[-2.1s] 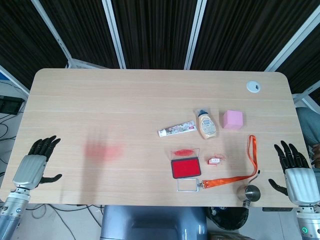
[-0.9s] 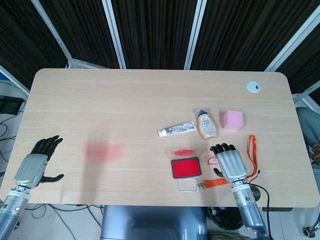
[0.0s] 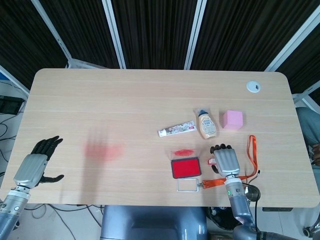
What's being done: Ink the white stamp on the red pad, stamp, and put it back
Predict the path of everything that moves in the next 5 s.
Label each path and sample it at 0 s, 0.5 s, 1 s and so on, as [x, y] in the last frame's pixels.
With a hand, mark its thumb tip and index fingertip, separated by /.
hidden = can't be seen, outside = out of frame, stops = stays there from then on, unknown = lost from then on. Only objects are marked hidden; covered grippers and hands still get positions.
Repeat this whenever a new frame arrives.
white stamp: [214, 161] [214, 161] [214, 161] [214, 161] [214, 161] [213, 162] [200, 172] [191, 171] [188, 172] stops
right robot hand: [213, 166]/[211, 152] [213, 165]/[212, 156] [213, 164]/[213, 158] [213, 164]/[213, 158] [213, 164]/[212, 158] [212, 165]/[211, 159] [199, 175]/[197, 168] [190, 174]/[189, 168] [187, 175]/[185, 169] [185, 175]/[184, 169] [185, 174]/[183, 168]

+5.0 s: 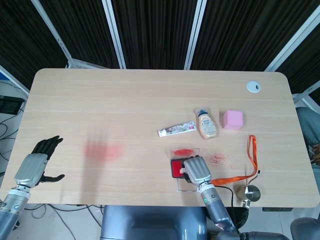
white stamp: [186, 170] [189, 167] [189, 168] [189, 166] [203, 160] [213, 160] stops
right robot hand: [185, 173]/[183, 167] [187, 170]/[186, 164] [187, 170]/[186, 164] [188, 169]/[187, 163] [202, 163]/[202, 157] [213, 163]/[213, 157] stops

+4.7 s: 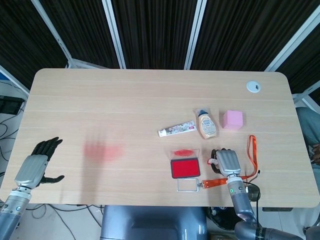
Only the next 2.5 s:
right robot hand: [213, 164]/[213, 158] [213, 165]/[213, 159] [213, 166]/[213, 159] [214, 168]/[212, 152] [214, 171]/[211, 143] [237, 172]/[235, 139]

